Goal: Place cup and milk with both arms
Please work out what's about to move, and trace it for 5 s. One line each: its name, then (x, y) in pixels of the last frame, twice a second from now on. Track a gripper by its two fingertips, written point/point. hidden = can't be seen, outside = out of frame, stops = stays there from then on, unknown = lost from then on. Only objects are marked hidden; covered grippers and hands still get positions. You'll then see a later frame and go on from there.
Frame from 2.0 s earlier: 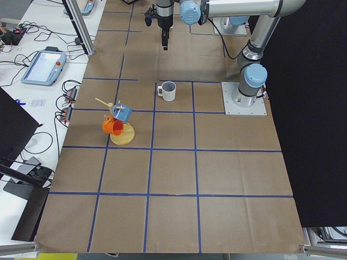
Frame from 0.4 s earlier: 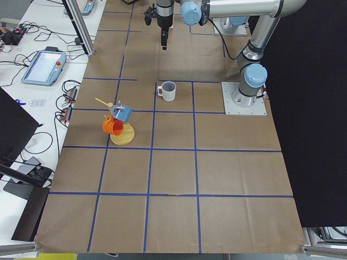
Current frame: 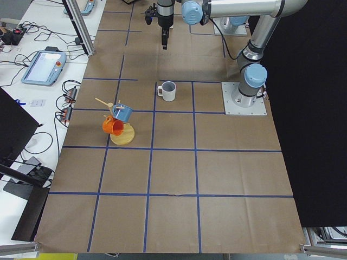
white mug: (168, 92) (168, 92) (168, 92) (168, 92) (168, 92) (168, 92) (168, 92) (168, 92) (165, 89) (154, 73) (144, 58)
robot's left gripper: (165, 49)/(167, 38) (166, 53)/(167, 42) (164, 67)/(166, 56) (164, 83)/(167, 72) (165, 93)/(168, 81) (164, 99)/(167, 88) (167, 100)/(169, 90) (168, 97)/(169, 94) (166, 93)/(166, 93) (155, 76)/(155, 75) (144, 59)/(144, 59)

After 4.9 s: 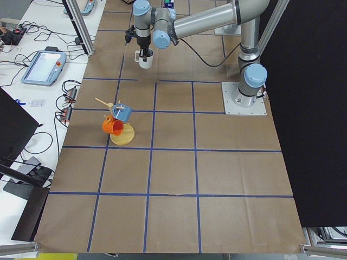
white mug: (145, 58) (139, 54) (134, 50) (136, 51) stops
robot's left gripper: (145, 61)/(145, 60) (137, 54)/(137, 54) (135, 52)/(135, 51) (138, 54)/(138, 54) (138, 54)/(138, 54) (138, 56)/(139, 53) (137, 57)/(139, 48) (139, 49)/(141, 39) (151, 41)/(153, 31) (168, 45)/(169, 35) (170, 47)/(170, 36)

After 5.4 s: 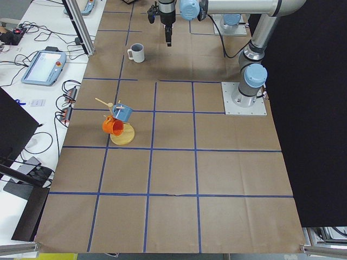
blue and white milk carton: hidden hidden hidden hidden hidden hidden (157, 5) (148, 15) (139, 26) (136, 33) (137, 36)
robot's right gripper: outside (165, 2)/outside (167, 6)/outside (166, 6)/(166, 2) (165, 5)/(165, 2) outside outside (137, 6)/(138, 2) (131, 22)/(132, 18) (131, 27)/(132, 23) (133, 32)/(134, 28)

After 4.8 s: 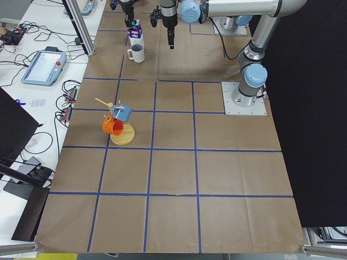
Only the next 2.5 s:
robot's right gripper: (132, 30)/(133, 26) (133, 33)/(134, 28) (131, 28)/(133, 20) (132, 18)/(133, 9) (147, 0)/outside outside

